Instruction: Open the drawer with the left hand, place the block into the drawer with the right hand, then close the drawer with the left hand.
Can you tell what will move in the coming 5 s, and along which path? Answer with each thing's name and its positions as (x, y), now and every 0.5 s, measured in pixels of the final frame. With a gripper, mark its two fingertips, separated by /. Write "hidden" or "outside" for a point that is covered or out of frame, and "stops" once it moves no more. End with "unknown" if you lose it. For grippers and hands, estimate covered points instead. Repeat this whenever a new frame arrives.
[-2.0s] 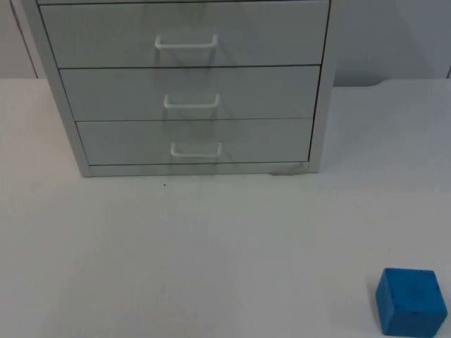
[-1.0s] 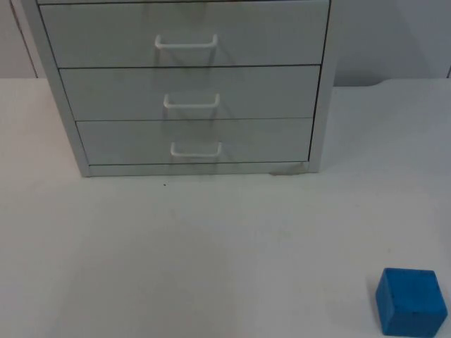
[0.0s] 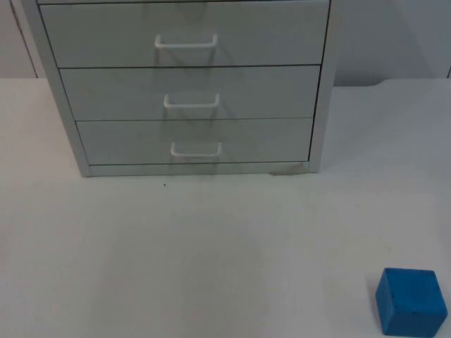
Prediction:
white drawer with handle: (195, 142) (195, 142) (195, 142) (195, 142) (195, 142) (195, 142) (195, 142) (195, 144) (194, 153) (192, 169) (189, 197)
robot's left gripper: outside outside/(30, 151) (111, 178)/(152, 223) (165, 178)/(176, 240) (206, 175)/(200, 231) (204, 165)/(202, 215) (201, 159)/(200, 207) (201, 161)/(203, 195) (200, 169)/(200, 172) (191, 225)/(191, 228) (187, 289)/(187, 293)

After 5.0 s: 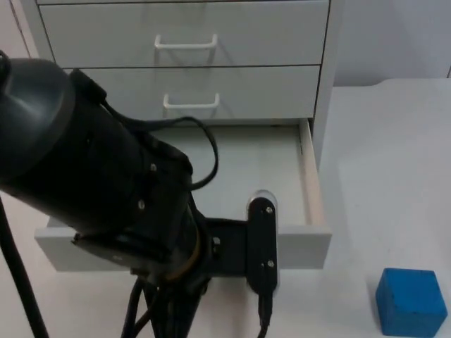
robot's left gripper: (187, 289)/(187, 293) (188, 296)/(188, 300) (189, 285)/outside (188, 272)/(188, 327) (197, 189)/(214, 250) (145, 123)/(181, 173) outside/(48, 137) outside outside outside outside

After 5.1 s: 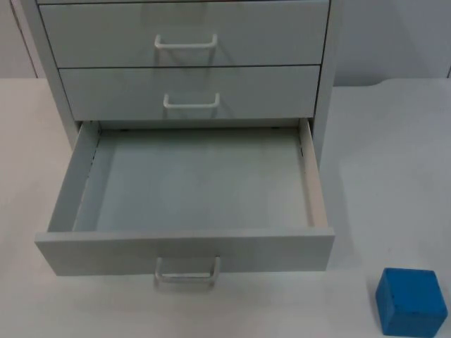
blue cube block: (412, 302) (412, 302) (412, 302) (412, 302) (405, 268) (393, 210) (381, 152) (319, 161) (244, 186) (228, 194) (228, 194)
robot's right gripper: outside outside (382, 297)/outside (373, 283)/outside (392, 296)/(438, 298) (410, 221)/outside (379, 139)/(425, 138) (247, 137)/(285, 132) (211, 189)/(244, 182) (204, 189)/(250, 180) (212, 127)/(271, 118)

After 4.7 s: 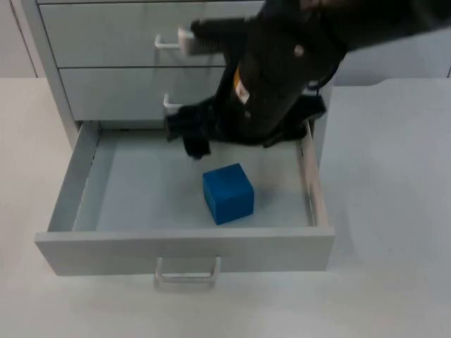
robot's left gripper: outside outside outside outside outside outside outside outside (38, 192)/(38, 192) (143, 230)/(143, 230) (196, 267)/(196, 267)
robot's right gripper: (203, 151)/(256, 144) (214, 153)/(274, 139) (261, 202)/(323, 184) (338, 174)/(399, 162) outside outside outside outside stops

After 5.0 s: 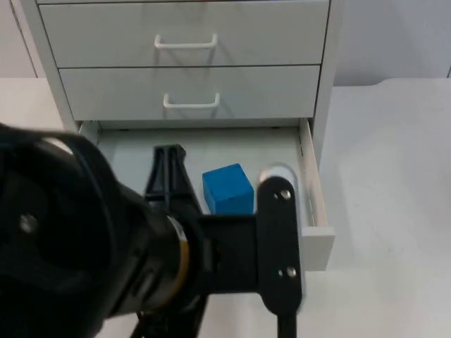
white drawer with handle: (190, 199) (190, 199) (190, 198) (193, 177) (194, 154) (195, 142) stops
blue cube block: (228, 194) (228, 194) (228, 193) (228, 161) hidden hidden hidden hidden hidden hidden hidden
robot's left gripper: (196, 267)/(196, 267) (195, 261)/(195, 261) (192, 264)/(192, 264) (199, 216)/(199, 216) (184, 165)/(184, 165) (190, 144)/(190, 144) (193, 149)/(193, 149) (233, 196)/(233, 196) (233, 190)/(233, 190) (131, 103)/(131, 103) outside

